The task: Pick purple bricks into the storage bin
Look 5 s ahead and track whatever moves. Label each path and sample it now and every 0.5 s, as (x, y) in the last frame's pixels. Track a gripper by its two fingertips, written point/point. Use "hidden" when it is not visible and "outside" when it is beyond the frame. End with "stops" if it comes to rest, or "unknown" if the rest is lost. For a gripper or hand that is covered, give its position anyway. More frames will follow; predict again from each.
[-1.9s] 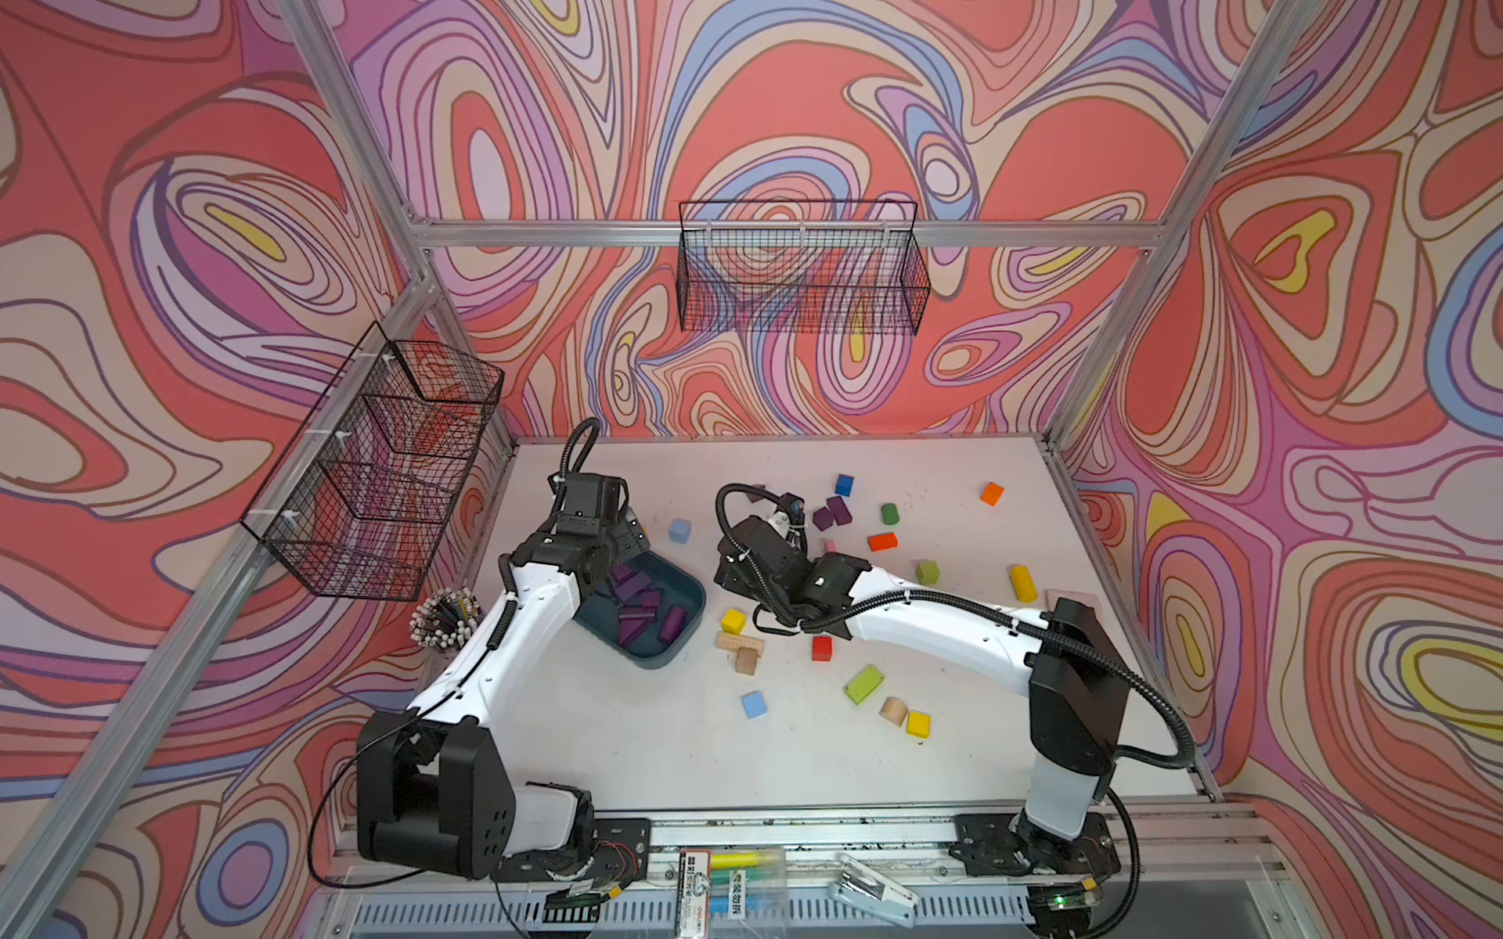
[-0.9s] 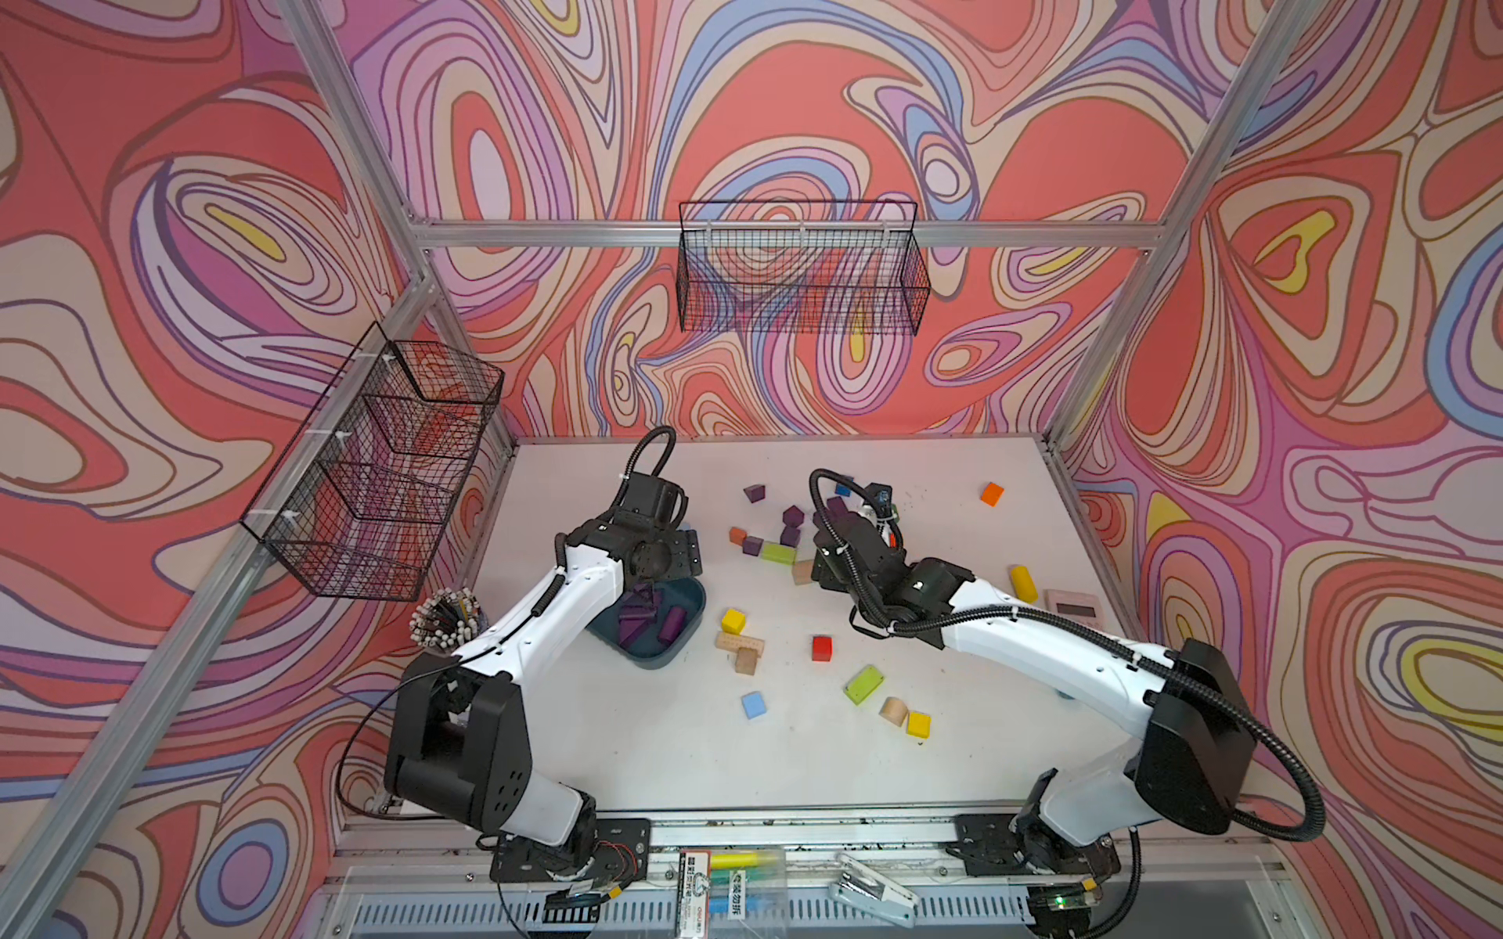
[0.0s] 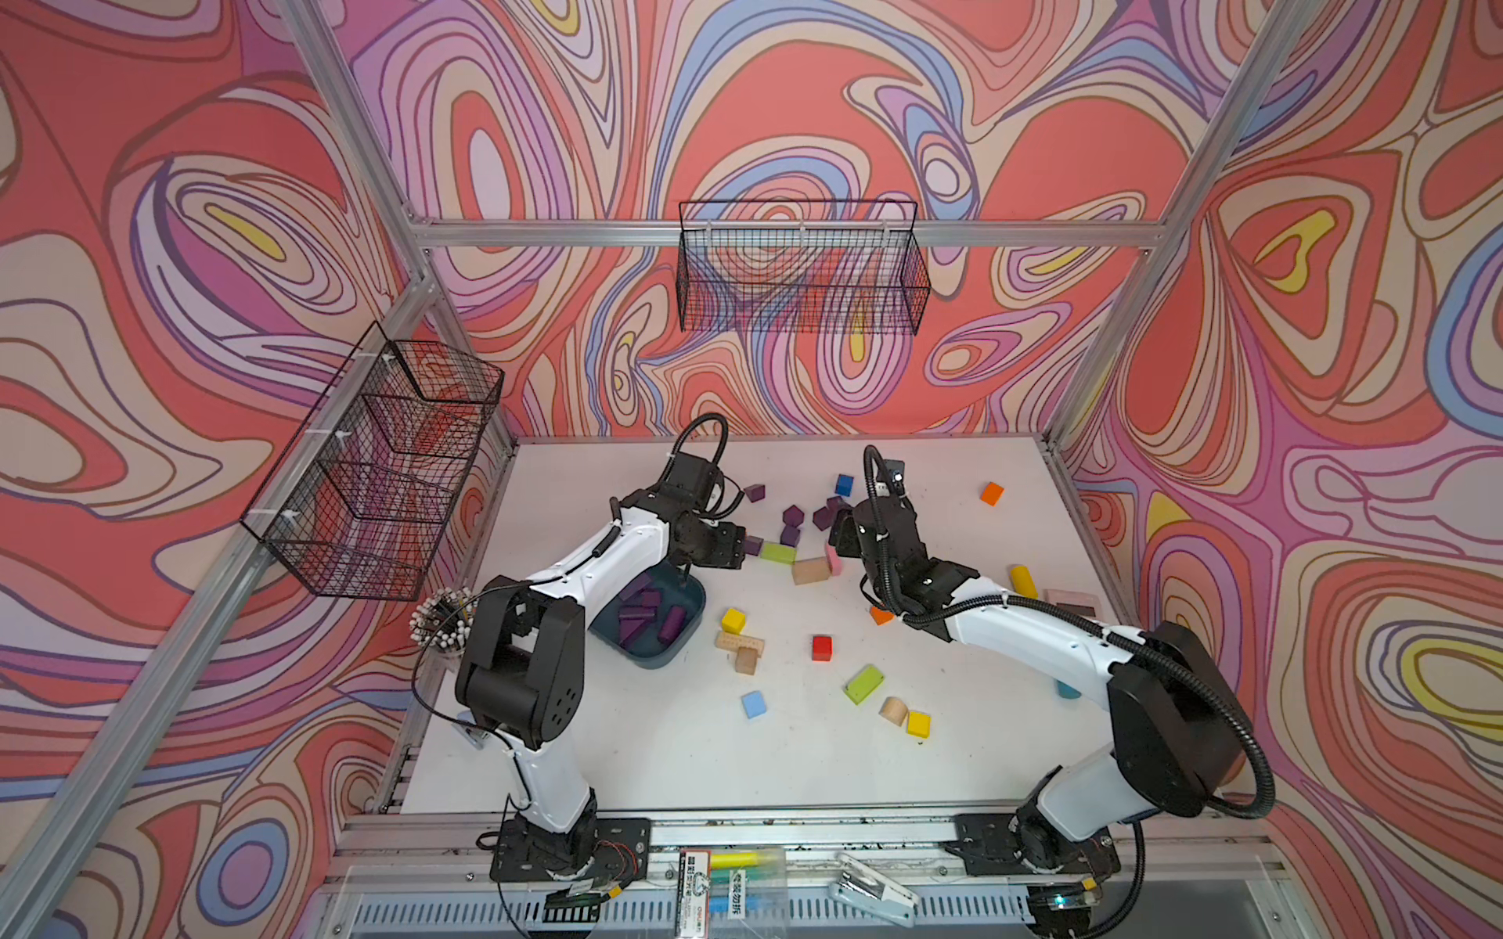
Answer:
robot's left gripper: (705, 554)/(745, 556) (731, 543)/(769, 551) (733, 544)/(770, 552) (738, 541)/(773, 549) (744, 537)/(773, 543) (743, 540)/(769, 546) (744, 543)/(766, 548) (747, 545)/(762, 548) (742, 543)/(757, 546) (728, 541)/(744, 544) (683, 544)/(700, 545)
robot's right gripper: (838, 505)/(881, 509) (819, 521)/(861, 517) stops

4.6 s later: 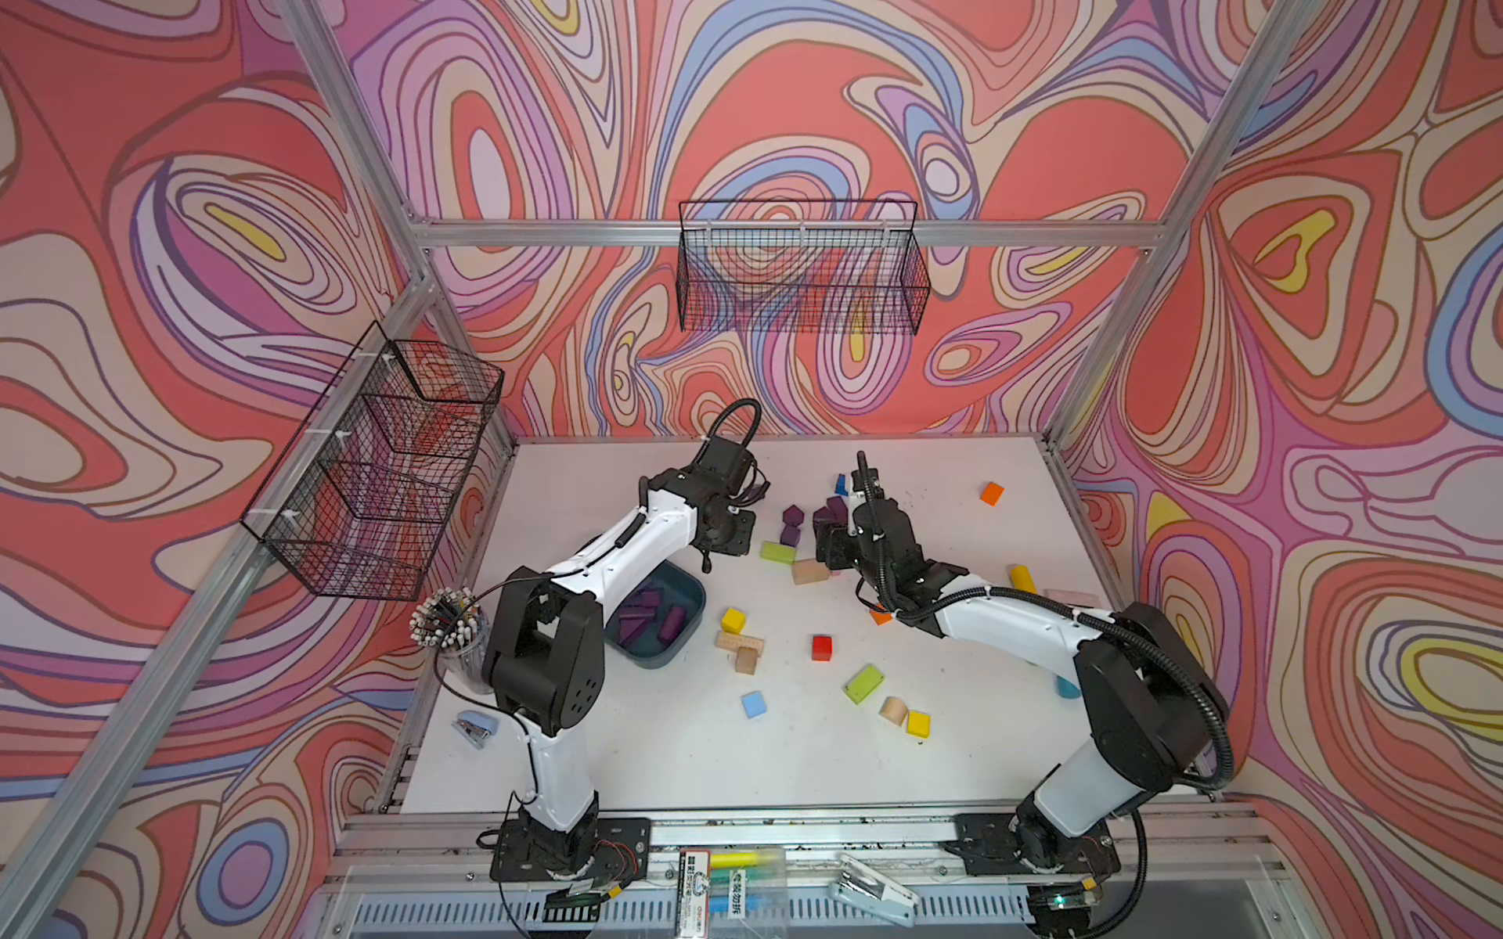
robot's left gripper: (723, 539)/(739, 542) (671, 549)/(688, 549) (623, 568)/(640, 569) (586, 590)/(603, 590) (591, 603)/(609, 601) (590, 599)/(625, 594) (600, 578)/(641, 571) (637, 575)/(679, 571) (667, 588)/(706, 581) (694, 589)/(729, 577) (717, 558)/(749, 545)

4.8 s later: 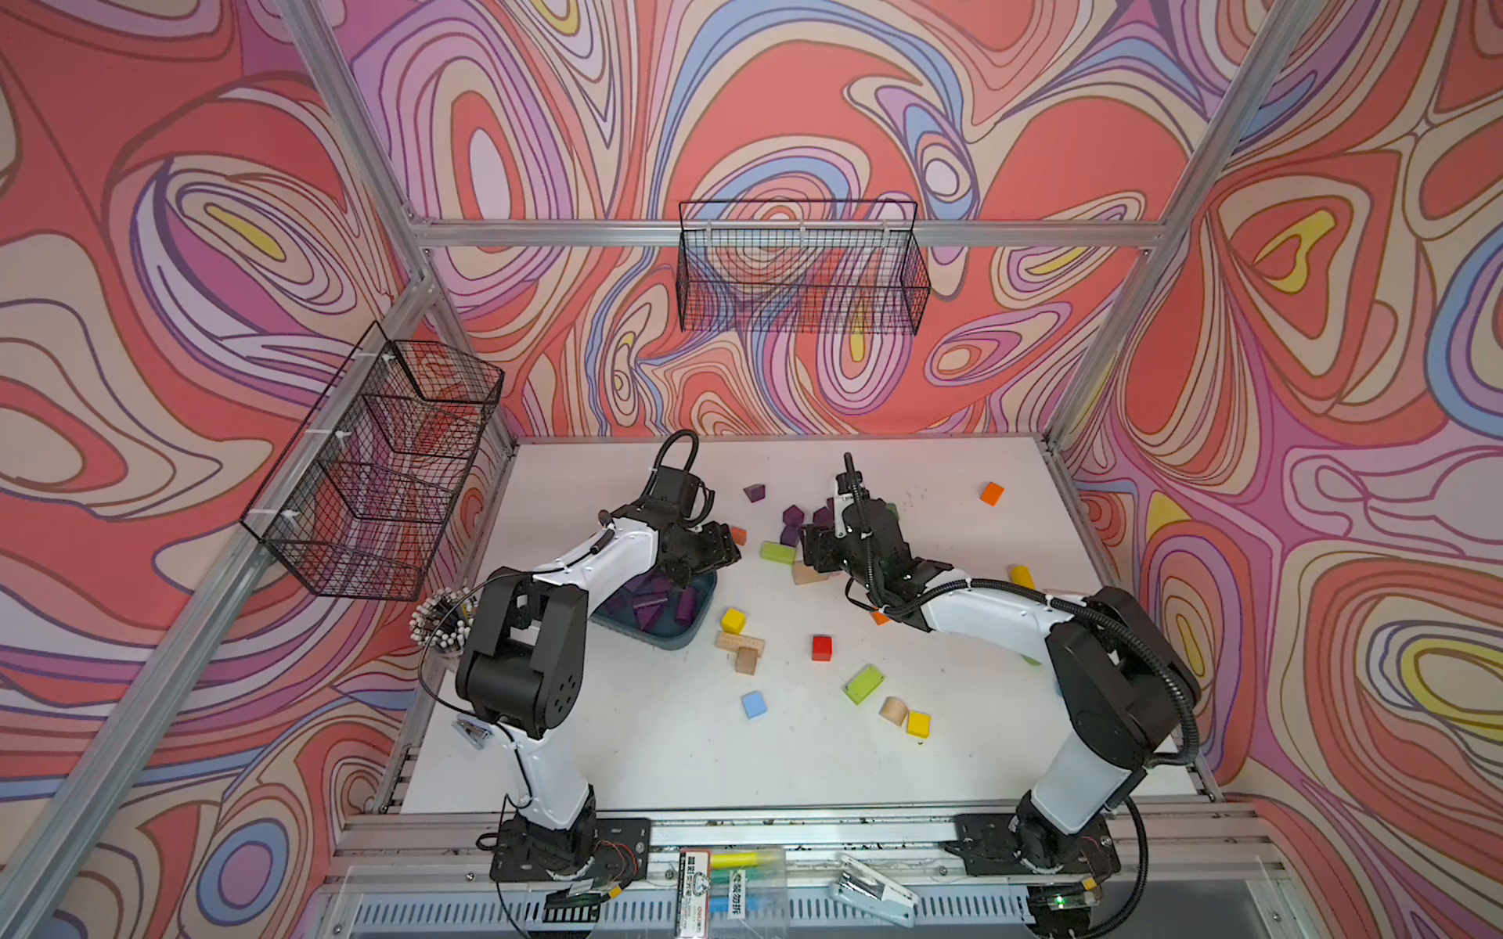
dark purple brick: (789, 535) (789, 535) (789, 535) (789, 535) hidden hidden hidden hidden hidden hidden (759, 531)
robot's left gripper: (708, 570)/(741, 557) (708, 557)/(744, 547) (699, 542)/(739, 539) (695, 540)/(740, 539) (667, 528)/(721, 530) (628, 518)/(683, 511) (622, 516)/(675, 506) (625, 517)/(676, 506) stops
robot's right gripper: (800, 529)/(836, 525) (801, 526)/(838, 522) (792, 525)/(828, 523) (794, 513)/(825, 520) (782, 525)/(812, 535) (781, 527)/(809, 536) (782, 531)/(805, 538) (782, 529)/(795, 532) (778, 506)/(792, 509) (768, 504)/(781, 508) (758, 524)/(771, 528)

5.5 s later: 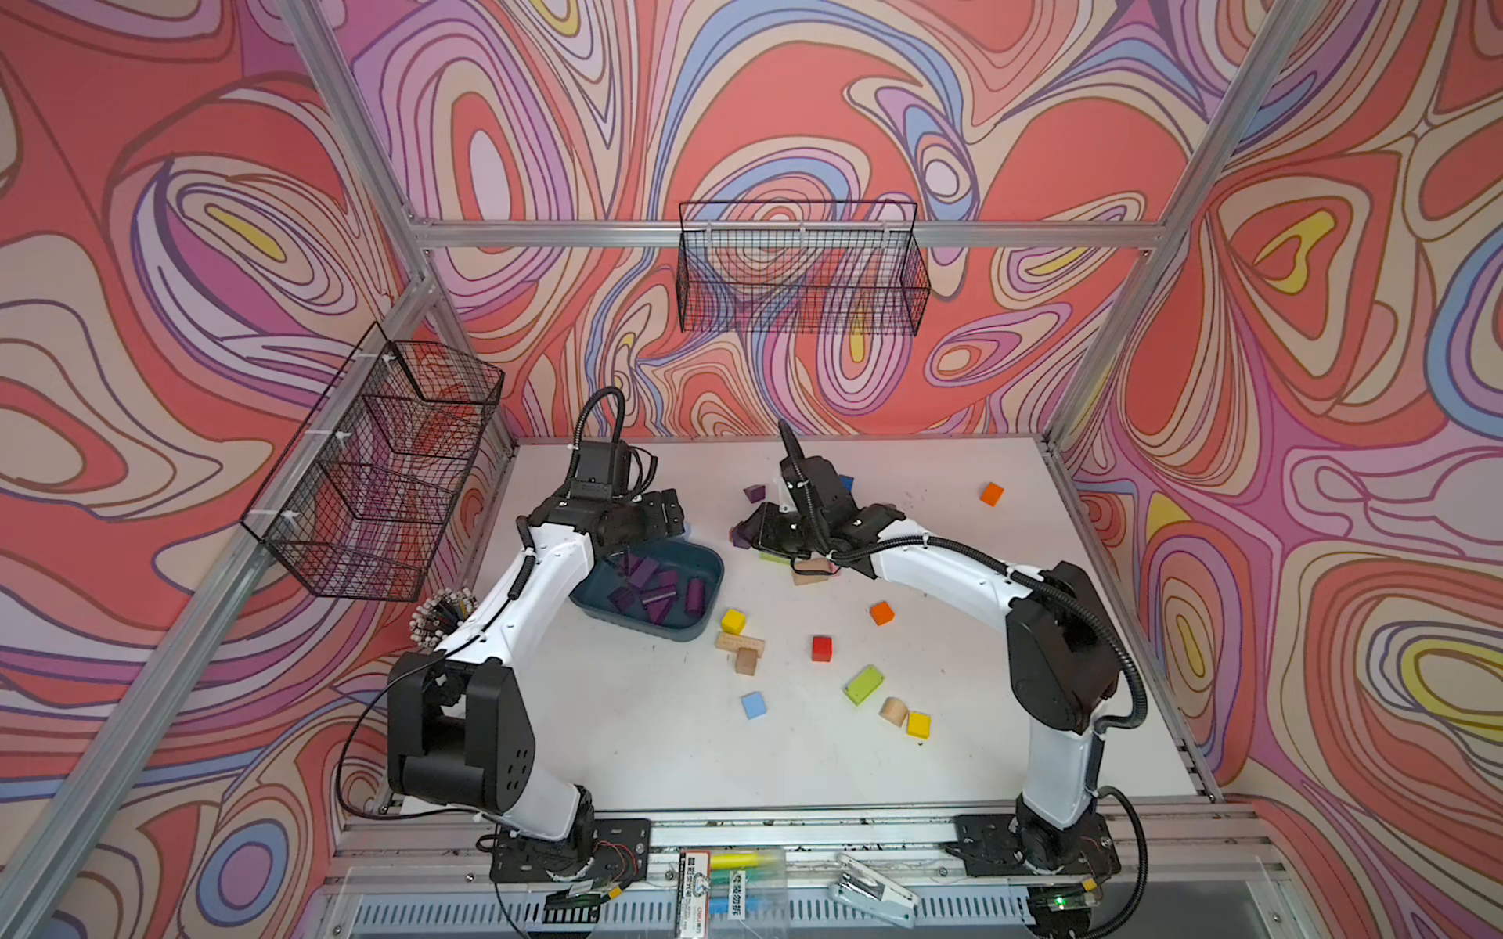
dark purple brick: (740, 535) (710, 554) hidden hidden hidden hidden hidden (712, 596) stops
robot's left gripper: (633, 526)/(681, 514) (611, 526)/(659, 509) (606, 527)/(655, 510) (600, 527)/(649, 510) (600, 528)/(649, 511) (601, 531)/(650, 514) (606, 535)/(654, 517) (613, 541)/(660, 524) (646, 545)/(693, 538) (641, 532)/(690, 525) (662, 535)/(710, 527)
robot's right gripper: (738, 531)/(750, 535) (692, 552)/(705, 555) (682, 562)/(695, 564) (675, 572)/(689, 574) (668, 577)/(681, 580) (663, 576)/(688, 582) (671, 556)/(707, 561) (689, 553)/(730, 552) (777, 545)/(818, 540) (825, 571)/(866, 563) (845, 598)/(885, 585)

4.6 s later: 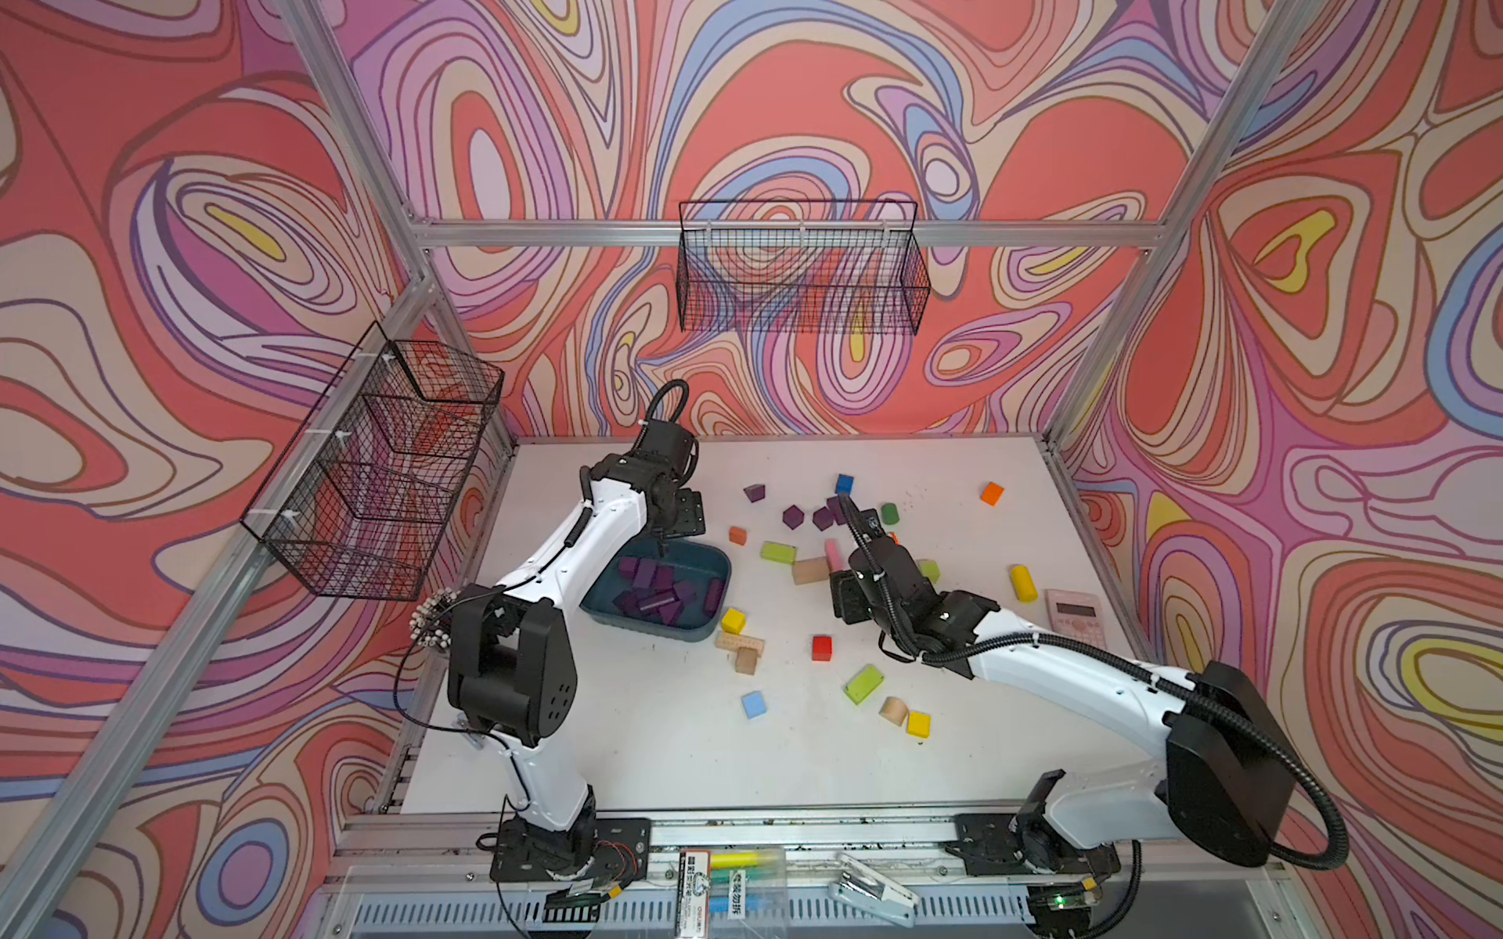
robot's left gripper: (642, 530)/(692, 524) (664, 535)/(712, 527) (682, 531)/(725, 517) (712, 517)/(751, 501) (730, 505)/(768, 491) (740, 501)/(775, 489) (743, 498)/(775, 488) (744, 496)/(764, 490) (737, 492)/(751, 487) (723, 495)/(738, 492) (714, 496)/(729, 493)
robot's right gripper: (831, 578)/(872, 568) (848, 600)/(887, 587) (851, 598)/(890, 588) (852, 595)/(890, 585) (851, 519)/(891, 518) (841, 539)/(879, 536) (840, 545)/(877, 541) stops

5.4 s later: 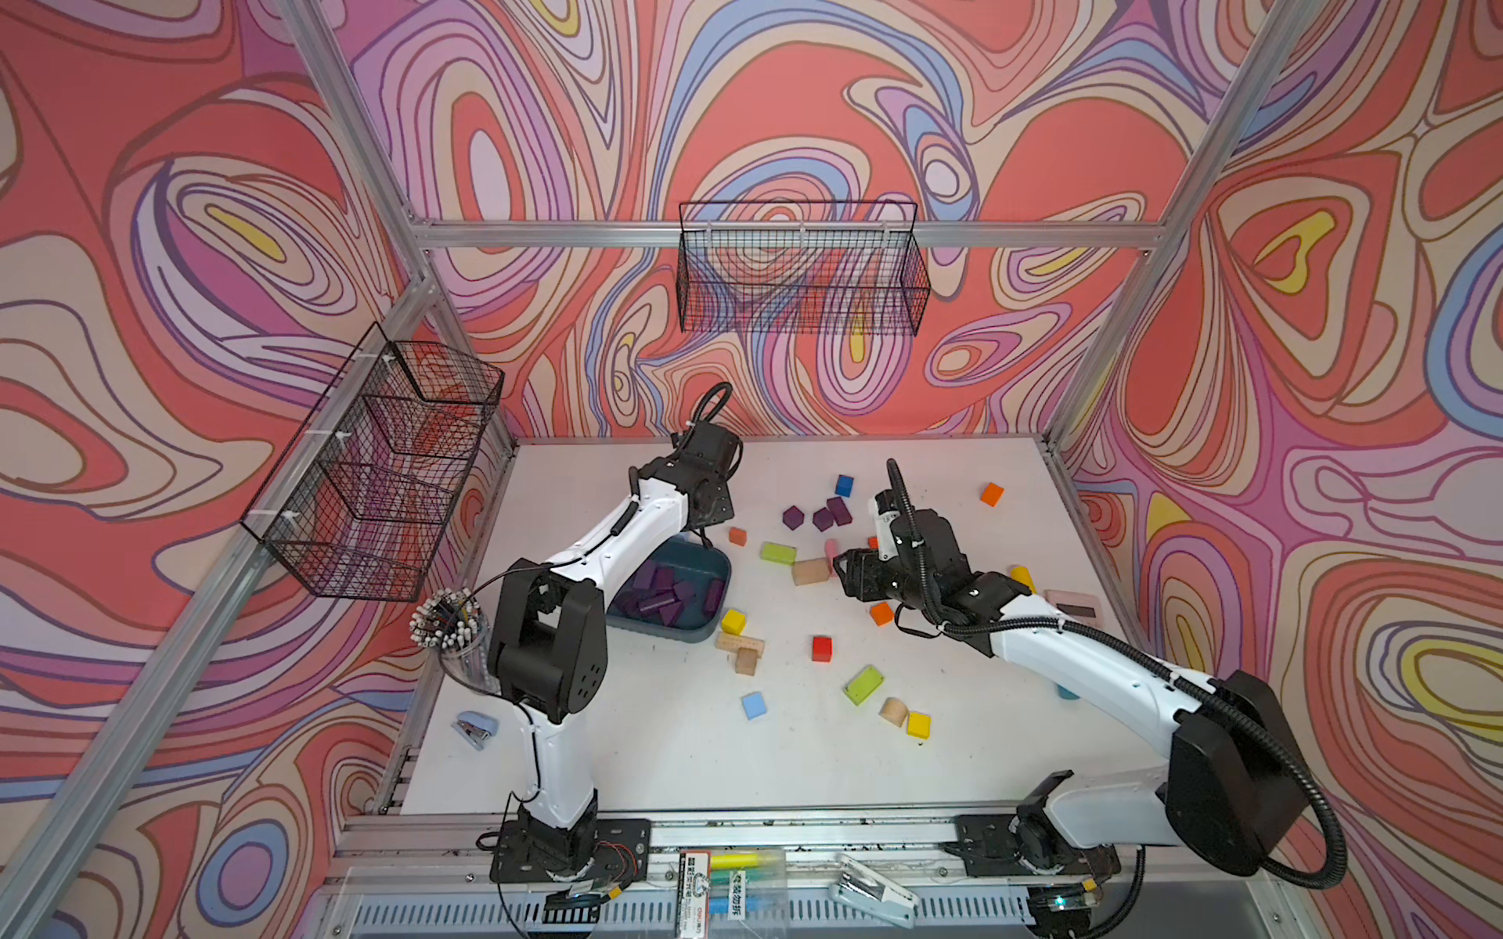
robot's left gripper: (691, 512)/(708, 508) (659, 553)/(677, 548) (644, 585)/(662, 580) (649, 601)/(667, 596) (645, 602)/(661, 597) (654, 576)/(671, 571) (641, 567)/(671, 558) (630, 540)/(670, 531) (646, 529)/(693, 525) (651, 556)/(708, 556) (662, 557)/(719, 567)
robot's right gripper: (834, 562)/(869, 559) (829, 567)/(862, 564) (821, 570)/(853, 568) (798, 594)/(829, 590) (799, 598)/(831, 594) (800, 602)/(832, 597) (785, 593)/(818, 588) (782, 566)/(816, 560) (777, 545)/(815, 538) (760, 523)/(800, 525) (768, 490)/(802, 505)

